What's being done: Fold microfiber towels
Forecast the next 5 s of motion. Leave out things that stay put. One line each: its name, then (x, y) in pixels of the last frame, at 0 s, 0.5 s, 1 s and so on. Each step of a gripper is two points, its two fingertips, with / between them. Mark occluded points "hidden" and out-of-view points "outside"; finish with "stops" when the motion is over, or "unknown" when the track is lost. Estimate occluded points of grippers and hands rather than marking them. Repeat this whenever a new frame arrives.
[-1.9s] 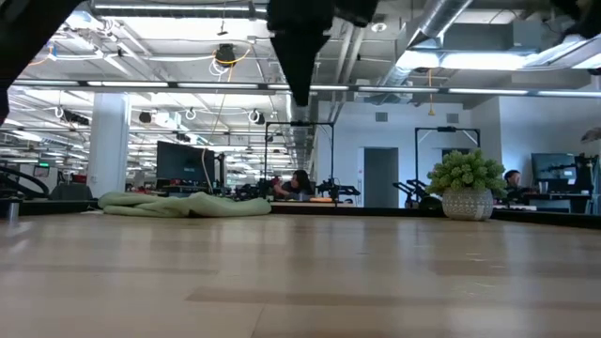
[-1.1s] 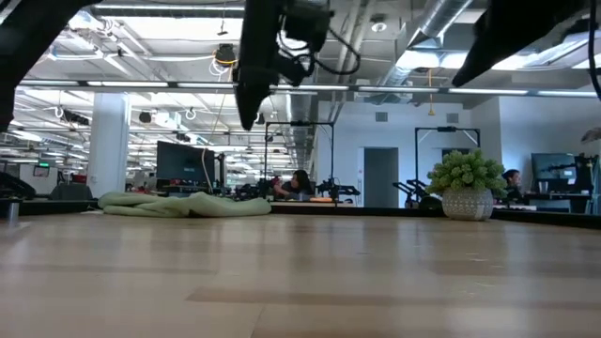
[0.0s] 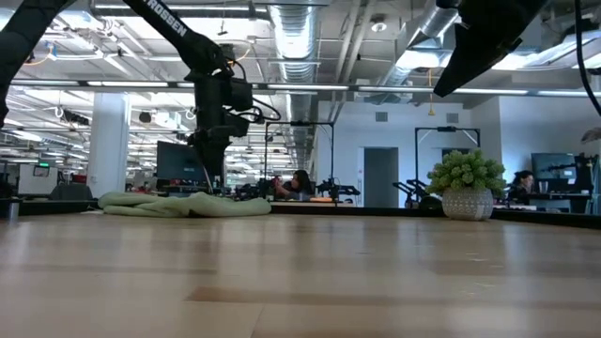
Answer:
green microfiber towel: (185, 205) (185, 205) (185, 205) (185, 205) (188, 204) (191, 203) (194, 202) (212, 194) (226, 190) (211, 186) (178, 184)
robot's left gripper: (213, 173)/(217, 174) (213, 174)/(217, 173) (209, 195)/(212, 195) (195, 195)/(197, 193) (203, 195)/(204, 194) (201, 193)/(201, 194) (224, 182)/(224, 182) (245, 152)/(245, 152) (243, 137)/(243, 137) (211, 124)/(211, 124) (165, 103)/(165, 103)
robot's right gripper: (437, 94)/(440, 94) (430, 98)/(434, 97) (422, 99)/(429, 98) (422, 99)/(429, 98) (422, 99)/(429, 98) (422, 99)/(429, 98) (423, 99)/(428, 98) (419, 100)/(424, 98) (389, 121)/(388, 113) (339, 132)/(339, 120) (344, 119)/(333, 114)

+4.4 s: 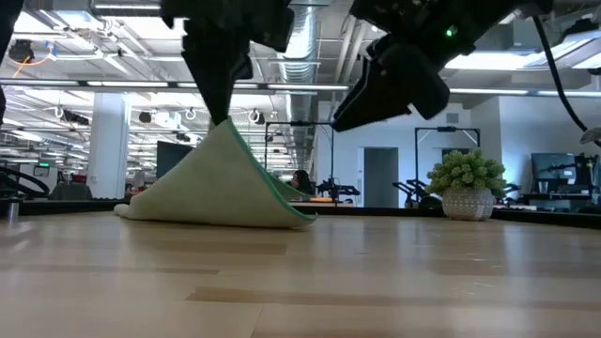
green microfiber towel: (218, 186) (185, 185) (165, 191) (165, 209) (164, 223) (164, 223) (164, 223) (159, 224) (167, 209) (193, 180) (192, 174)
robot's left gripper: (221, 126)/(221, 126) (171, 106)/(171, 106) (147, 103)/(142, 99) (129, 97)/(116, 81) (270, 158)/(264, 165) (304, 197)/(308, 206) (301, 228)/(305, 241) (289, 259)/(290, 266) (301, 169)/(301, 169) (282, 64)/(282, 64) (263, 62)/(263, 62)
robot's right gripper: (337, 129)/(337, 117) (346, 123)/(334, 117) (345, 113)/(332, 108) (348, 116)/(334, 111) (365, 87)/(348, 85) (400, 35)/(373, 42) (417, 28)/(385, 37) (417, 30)/(385, 39) (446, 58)/(407, 61) (393, 112)/(358, 101) (312, 173)/(281, 156)

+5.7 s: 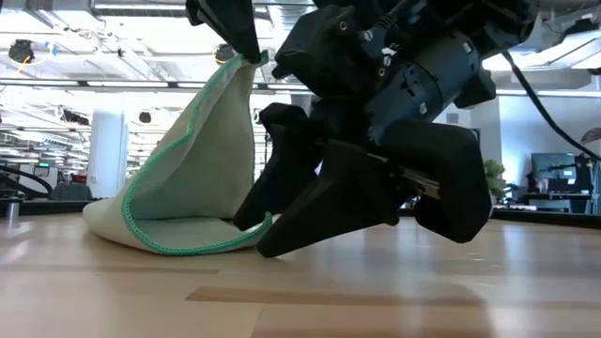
green microfiber towel: (191, 175) (188, 176) (190, 177) (218, 158) (247, 139) (276, 120) (195, 141) (217, 143) (224, 141) (231, 136) (232, 134)
robot's left gripper: (256, 65)/(256, 65) (248, 68)/(248, 68) (222, 71)/(222, 71) (224, 43)/(224, 43) (220, 13)/(220, 13) (219, 22)/(219, 22) (238, 27)/(238, 27) (241, 26)/(241, 26) (253, 21)/(253, 21) (255, 8)/(255, 8) (253, 7)/(253, 7)
robot's right gripper: (266, 256)/(240, 226) (263, 252)/(260, 248) (300, 202)/(300, 202) (344, 82)/(344, 82) (380, 20)/(380, 20) (391, 24)/(391, 24) (367, 23)/(368, 23) (312, 48)/(317, 47) (269, 62)/(279, 58) (251, 82)/(259, 78) (256, 118)/(260, 117)

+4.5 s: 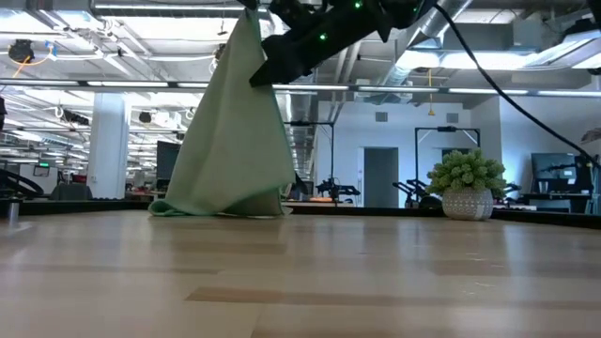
green microfiber towel: (231, 136) (232, 134) (239, 127) (251, 122) (277, 118) (297, 115) (306, 115) (313, 126) (318, 145) (324, 163) (327, 174)
robot's left gripper: (255, 8)/(255, 8) (253, 7)/(253, 7) outside outside (239, 4)/(239, 4) (222, 30)/(222, 30) (244, 39)/(244, 39) (244, 41)/(244, 41) (222, 78)/(222, 78) (203, 116)/(203, 116) (198, 136)/(198, 136)
robot's right gripper: (251, 82)/(259, 78) (256, 118)/(260, 117) (263, 147)/(266, 145) (270, 149)/(271, 148) (336, 102)/(336, 102) (374, 60)/(374, 60) (376, 54)/(376, 54) (392, 54)/(392, 54) (412, 87)/(412, 87) (446, 131)/(446, 131) (451, 148)/(451, 148)

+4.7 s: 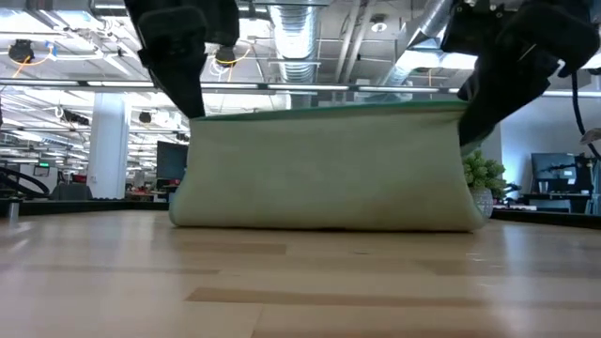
green microfiber towel: (327, 171) (328, 177) (329, 182) (330, 188) (333, 193) (336, 198) (335, 200) (329, 208) (329, 207) (327, 214) (327, 214)
robot's left gripper: (199, 129)/(199, 129) (203, 139)/(203, 139) (227, 142)/(227, 142) (232, 144)/(232, 144) (244, 165)/(244, 165) (245, 167)/(245, 167) (244, 167)/(244, 167) (238, 166)/(245, 169) (234, 160)/(241, 166) (239, 163)/(243, 168) (225, 199)/(218, 205)
robot's right gripper: (456, 144)/(456, 144) (441, 152)/(441, 152) (432, 169)/(432, 169) (426, 171)/(426, 171) (429, 173)/(429, 173) (432, 190)/(433, 189) (429, 196)/(430, 195) (427, 197)/(432, 190) (415, 188)/(425, 181) (414, 176)/(422, 171) (403, 148)/(408, 147)

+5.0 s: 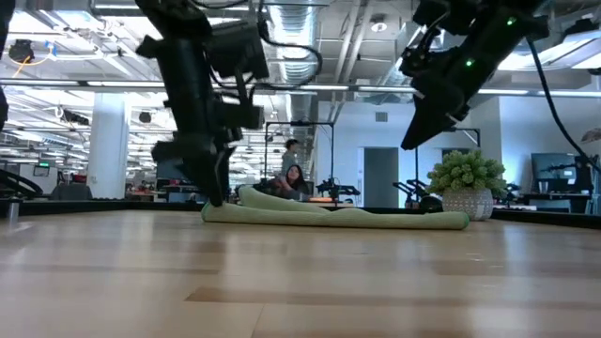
green microfiber towel: (327, 214) (328, 214) (330, 213) (350, 208) (374, 202) (391, 199) (397, 198) (403, 207) (408, 213) stops
robot's left gripper: (225, 199)/(218, 205) (221, 215)/(215, 224) (225, 202)/(225, 203) (318, 157)/(318, 157) (388, 153)/(388, 153) (416, 146)/(416, 146) (422, 141)/(422, 142) (426, 139)/(427, 143) (416, 142)/(416, 148) (367, 191)/(363, 195) (374, 201)/(376, 209)
robot's right gripper: (403, 148)/(408, 147) (403, 139)/(405, 140) (413, 125)/(415, 127) (429, 111)/(430, 115) (441, 104)/(442, 109) (456, 103)/(456, 107) (456, 103)/(456, 108) (456, 103)/(456, 108) (459, 105)/(459, 109) (484, 148)/(471, 147) (489, 185)/(471, 178)

